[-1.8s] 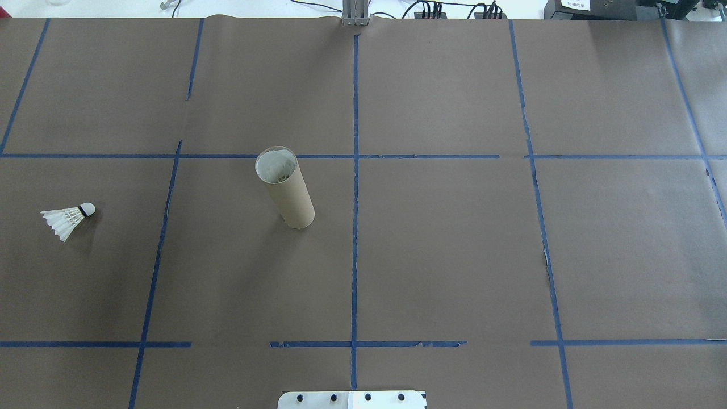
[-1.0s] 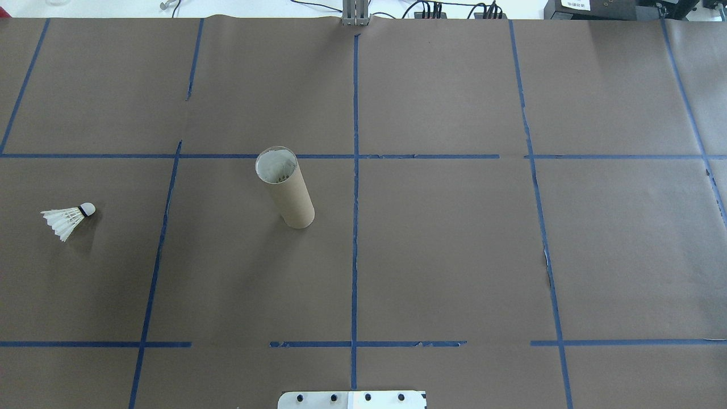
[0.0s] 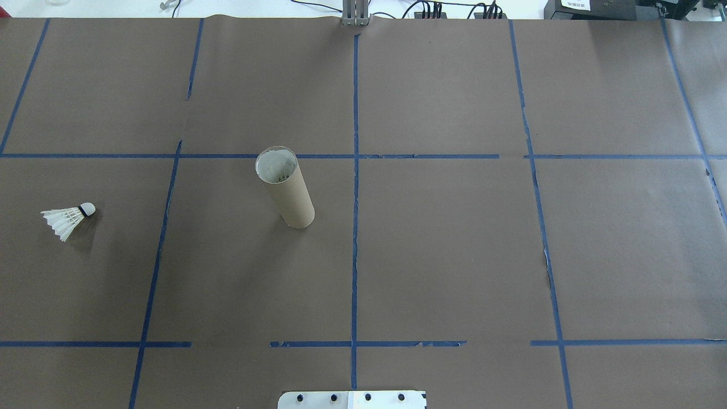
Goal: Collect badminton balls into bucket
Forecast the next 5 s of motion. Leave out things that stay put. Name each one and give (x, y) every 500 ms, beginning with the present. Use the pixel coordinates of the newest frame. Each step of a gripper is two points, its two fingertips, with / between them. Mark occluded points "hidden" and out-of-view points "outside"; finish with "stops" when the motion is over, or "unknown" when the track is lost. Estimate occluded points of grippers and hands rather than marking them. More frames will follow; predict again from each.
white badminton shuttlecock: (68, 220) (68, 220) (68, 220) (68, 220) (68, 220) (69, 220) (72, 219) (79, 221) (82, 211) (75, 178) (79, 150)
black robot gripper: outside outside outside (35, 204)/(13, 231) (63, 204)/(44, 234) (76, 204)/(57, 228) (78, 209)/(64, 219) (84, 213)/(74, 219) (86, 203)/(78, 208) (83, 170)/(75, 175) (95, 141)/(87, 146)

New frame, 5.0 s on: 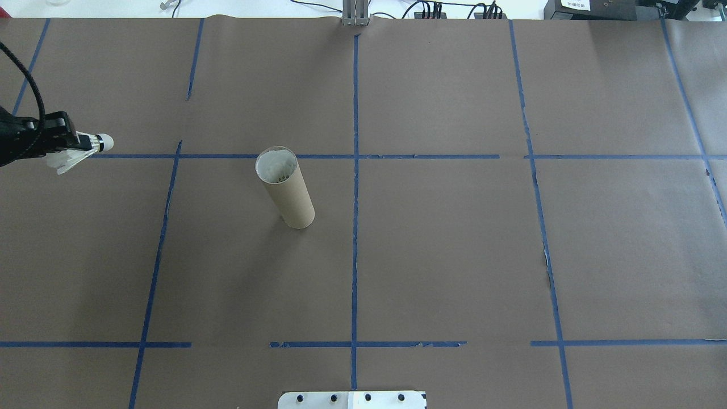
white badminton shuttlecock: (76, 151) (107, 141) (149, 132) hidden hidden hidden hidden (275, 164) stops
black robot gripper: (91, 142)/(83, 147) (131, 133)/(122, 137) (177, 129)/(168, 131) (248, 142)/(239, 145) (286, 155)/(278, 158) (300, 163)/(292, 166) (296, 165)/(285, 171) (301, 161)/(284, 161) (261, 119)/(245, 119) (183, 86)/(173, 92) (109, 80)/(102, 86)

